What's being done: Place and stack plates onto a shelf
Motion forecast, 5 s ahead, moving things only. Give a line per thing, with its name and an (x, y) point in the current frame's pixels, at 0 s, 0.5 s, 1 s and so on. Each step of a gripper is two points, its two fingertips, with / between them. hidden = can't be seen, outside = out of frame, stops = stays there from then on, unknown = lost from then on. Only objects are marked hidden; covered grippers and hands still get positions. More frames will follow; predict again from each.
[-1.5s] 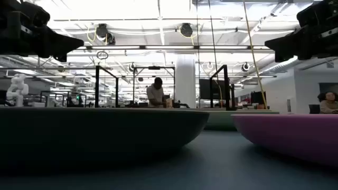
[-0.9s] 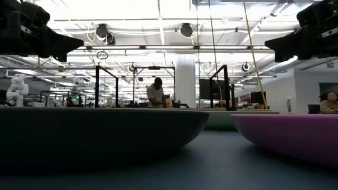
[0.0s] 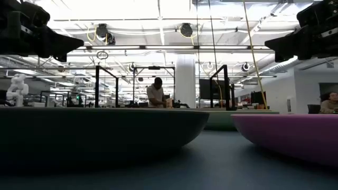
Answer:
robot's right gripper: (267, 51)/(267, 51) (267, 51)/(267, 51) (267, 51)/(267, 51) (267, 51)/(267, 51) (267, 51)/(267, 51) (267, 51)/(267, 51) (267, 52)/(267, 52) (266, 40)/(266, 40) (262, 8)/(262, 8) outside outside

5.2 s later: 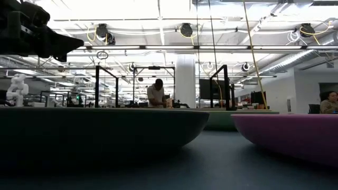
robot's left gripper: (82, 42)/(82, 42) (83, 33)/(83, 33) (86, 5)/(86, 4) outside outside outside outside outside stops
robot's right gripper: outside outside outside (240, 2)/(240, 2) (250, 7)/(250, 7) (258, 5)/(258, 5) (267, 36)/(267, 36) (283, 72)/(283, 72) (272, 95)/(275, 96) (263, 107)/(274, 112) (261, 114)/(268, 118)

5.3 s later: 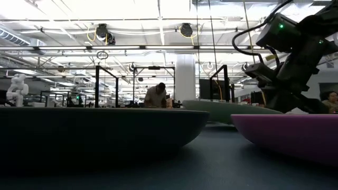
light green plate: (231, 113) (208, 77) (186, 37) (185, 30) (183, 22) (181, 17) (179, 30) (181, 36) (181, 38) (181, 39) (178, 41)
robot's left gripper: outside outside outside (130, 1)/outside (136, 8)/outside (135, 6)/outside (147, 23)/(157, 11) (153, 34)/(163, 25) (157, 33)/(162, 29) (157, 39)/(161, 36) (160, 37)/(161, 37)
robot's right gripper: (267, 121)/(267, 122) (239, 99)/(239, 99) (213, 64)/(213, 64) (206, 50)/(206, 50) (202, 41)/(202, 41) (205, 37)/(205, 37) (205, 47)/(205, 47) (208, 51)/(208, 51) (209, 52)/(209, 52) (208, 51)/(208, 51) (203, 45)/(208, 51)

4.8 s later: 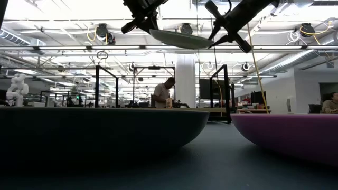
light green plate: (181, 40) (175, 44) (161, 49) (153, 67) (145, 85) (144, 89) (144, 92) (144, 95) (145, 100) stops
robot's left gripper: (160, 37)/(161, 37) (154, 41)/(155, 41) (144, 48)/(144, 47) (136, 62)/(136, 62) (138, 79)/(138, 79) (135, 85)/(136, 85) (134, 86)/(135, 86) (135, 90)/(136, 90) (132, 94)/(135, 94) (137, 93)/(141, 92) (167, 83)/(170, 81)
robot's right gripper: (204, 47)/(206, 49) (205, 42)/(215, 52) (209, 21)/(217, 34) (211, 6)/(217, 20) (208, 10)/(214, 23) (210, 14)/(217, 26) (210, 15)/(217, 25) stops

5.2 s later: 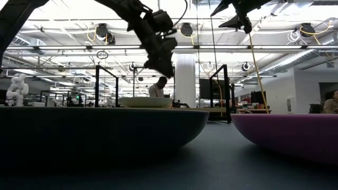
light green plate: (145, 102) (145, 102) (145, 102) (144, 102) (140, 102) (133, 102) stops
robot's left gripper: (172, 77)/(175, 75) (175, 72)/(177, 71) (190, 87)/(190, 87) (186, 95)/(186, 95) (174, 101)/(174, 101) (167, 102)/(167, 102) (176, 73)/(176, 73) (171, 51)/(171, 51) (165, 33)/(165, 33) (156, 21)/(156, 21) outside
robot's right gripper: (211, 16)/(218, 26) (212, 10)/(218, 21) (217, 2)/(223, 14) (217, 3)/(223, 15) (217, 3)/(223, 15) (217, 3)/(223, 15) (220, 17)/(227, 28) (232, 39)/(243, 48) (252, 61)/(265, 65) (252, 79)/(260, 79) (245, 86)/(245, 84)

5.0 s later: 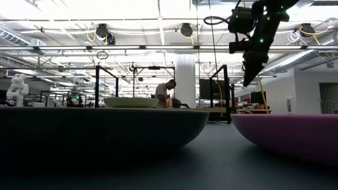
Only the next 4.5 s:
peach plate: hidden hidden hidden hidden hidden hidden hidden (267, 91) (257, 64) (236, 51)
robot's right gripper: (245, 86)/(245, 84) (261, 105)/(258, 102) (266, 112)/(263, 108) (267, 122)/(265, 118) (264, 121)/(263, 120) (264, 118)/(264, 118) (265, 105)/(265, 105) (259, 88)/(259, 88) (248, 59)/(248, 59) (231, 42)/(231, 42)

